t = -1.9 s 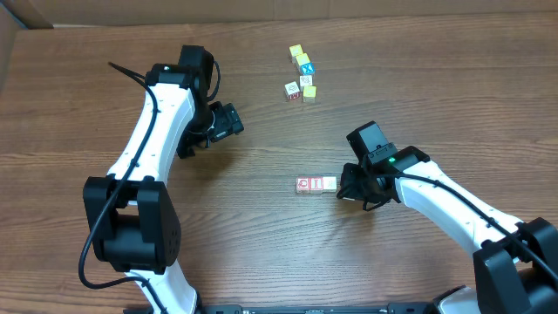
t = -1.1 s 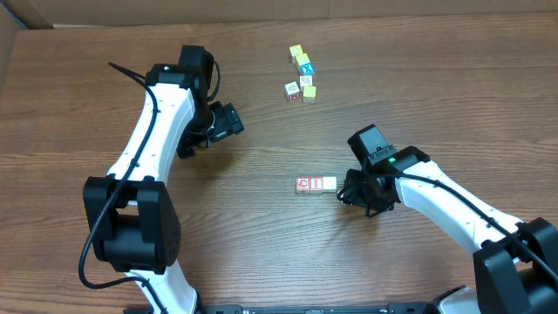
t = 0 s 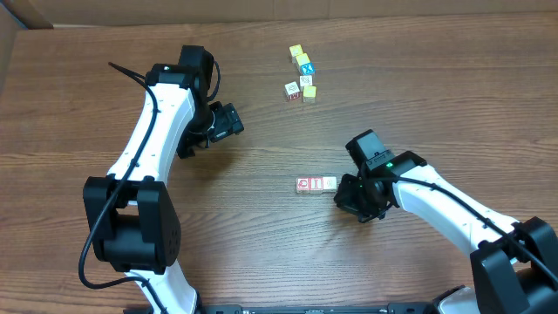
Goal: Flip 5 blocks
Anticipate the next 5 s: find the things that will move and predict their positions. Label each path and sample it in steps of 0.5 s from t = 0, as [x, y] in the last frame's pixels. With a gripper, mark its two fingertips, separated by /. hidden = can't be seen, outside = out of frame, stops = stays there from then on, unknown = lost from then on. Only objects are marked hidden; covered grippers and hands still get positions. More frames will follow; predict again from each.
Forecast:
robot's right gripper: [341, 207]/[343, 208] [339, 200]/[341, 201] [338, 194]/[342, 196] [332, 188]/[335, 189] [364, 179]/[367, 180] [364, 186]/[367, 187] [356, 189]/[359, 190] [358, 199]/[361, 201] [349, 204]/[351, 205] [343, 207]/[346, 208] [348, 209]/[350, 209]

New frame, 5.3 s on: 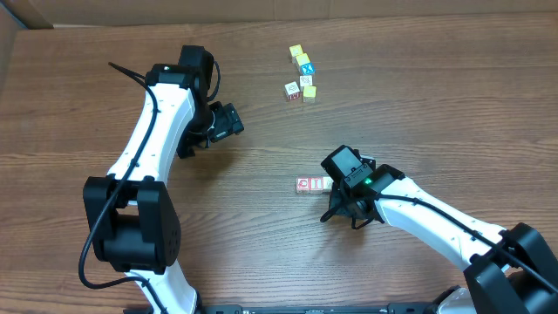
robot's right gripper: [345, 205]/[347, 205] [345, 201]/[347, 202] [345, 200]/[347, 200] [345, 196]/[347, 197] [347, 199]/[348, 200] [345, 197]/[346, 197] [343, 194]/[344, 194] [343, 193]/[344, 193] [343, 192]/[344, 192] [338, 177]/[339, 177] [360, 172]/[361, 173]

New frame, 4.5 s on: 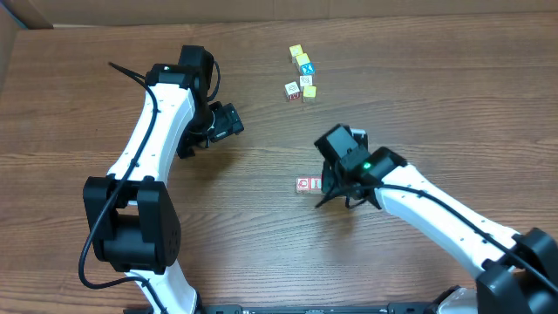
red C letter block: [303, 185] [303, 185] [300, 184] [296, 184] [292, 183] stops
red I letter block: [316, 185] [316, 185] [313, 185] [309, 184] [305, 184] stops
white picture block: hidden [330, 184] [327, 184] [322, 184] [318, 183] stops
white block with blue side: hidden [344, 185] [340, 185] [335, 185] [331, 184] stops
robot's left gripper: [196, 152]/[234, 133] [196, 152]/[234, 133] [196, 152]/[234, 133] [196, 152]/[234, 133] [196, 152]/[234, 133] [196, 152]/[234, 133] [196, 152]/[234, 133] [196, 152]/[233, 133] [196, 150]/[234, 131] [208, 157]/[238, 149] [228, 158]/[228, 158]
robot's right gripper: [338, 177]/[339, 177] [360, 172]/[361, 173] [355, 184]/[355, 184] [345, 186]/[346, 186] [341, 181]/[342, 182] [338, 178]/[339, 178] [342, 176]/[350, 178] [322, 160]/[363, 165] [344, 160]/[344, 160] [348, 163]/[348, 163] [365, 161]/[365, 161]

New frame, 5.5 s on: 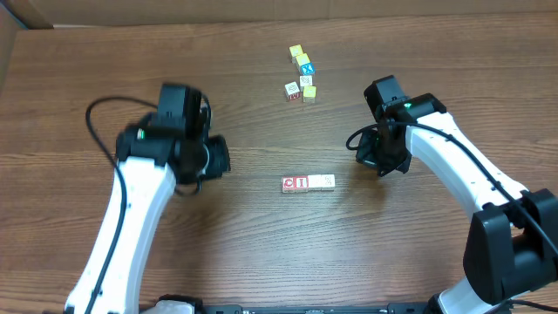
robot's left gripper: [219, 168]/[219, 168] [247, 181]/[247, 181] [268, 185]/[268, 185] [268, 187]/[268, 187] [269, 185]/[269, 185] [272, 186]/[272, 186] [272, 185]/[272, 185] [271, 191]/[271, 191] [276, 184]/[276, 184] stops
robot's right gripper: [370, 164]/[370, 164] [360, 172]/[360, 172] [357, 174]/[357, 174] [349, 174]/[349, 174] [343, 175]/[343, 175] [344, 174]/[344, 174] [345, 178]/[345, 178] [342, 177]/[342, 177] [342, 177]/[342, 177] [342, 179]/[342, 179] [338, 180]/[338, 180]

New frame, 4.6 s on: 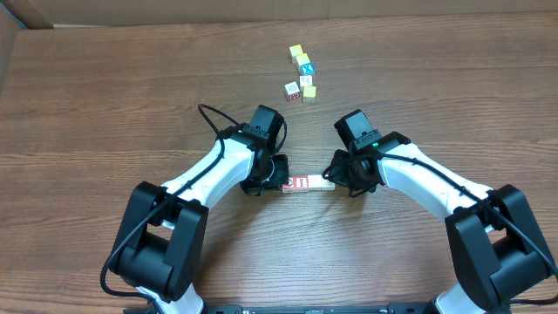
red C letter block: [289, 184] [289, 184] [289, 184] [288, 184] [288, 183] [288, 180] [287, 177] [286, 175] [284, 171] stops
red I letter block: [302, 184] [302, 184] [302, 184] [300, 184] [300, 183] [300, 180] [300, 177] [298, 177] stops
white picture block: [315, 182] [315, 182] [315, 182] [313, 182] [313, 182] [313, 179] [314, 177] [311, 179] [307, 181] stops
white block with blue side: [328, 182] [328, 182] [328, 182] [327, 182] [327, 181] [327, 180] [327, 178] [324, 181] [319, 186] [314, 190] [314, 191]
robot's left gripper: [277, 185]/[277, 185] [277, 185]/[277, 185] [277, 185]/[277, 185] [277, 185]/[277, 185] [277, 185]/[277, 185] [277, 180]/[277, 180] [278, 176]/[278, 176] [275, 174]/[276, 174] [273, 168]/[273, 168] [274, 162]/[274, 162] [275, 162]/[275, 162]
robot's right gripper: [340, 179]/[340, 179] [337, 180]/[337, 180] [338, 181]/[338, 181] [336, 182]/[336, 182] [336, 181]/[336, 181] [335, 178]/[335, 178] [335, 179]/[335, 179] [331, 182]/[331, 182] [325, 190]/[325, 190] [318, 198]/[318, 198] [318, 200]/[318, 200]

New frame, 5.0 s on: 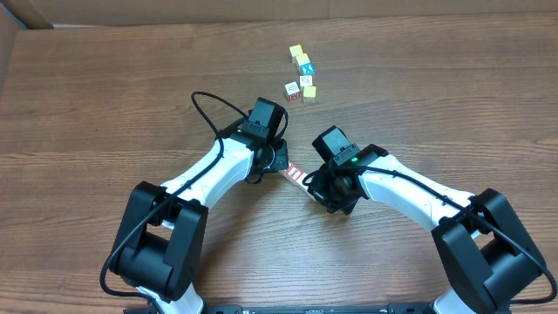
red C letter block: [284, 167] [285, 166] [286, 164] [288, 162] [290, 160] stops
robot's left gripper: [275, 162]/[275, 162] [275, 159]/[275, 159] [275, 158]/[276, 158] [278, 156]/[278, 156] [280, 153]/[280, 153] [282, 150]/[282, 150] [285, 147]/[285, 147] stops
robot's right gripper: [318, 200]/[318, 200] [317, 199]/[318, 200] [317, 199]/[317, 199] [317, 198]/[317, 198] [315, 198]/[315, 198] [310, 201]/[310, 201] [306, 199]/[306, 199] [302, 200]/[302, 200] [299, 202]/[299, 202] [298, 201]/[300, 203] [302, 206]/[302, 206]

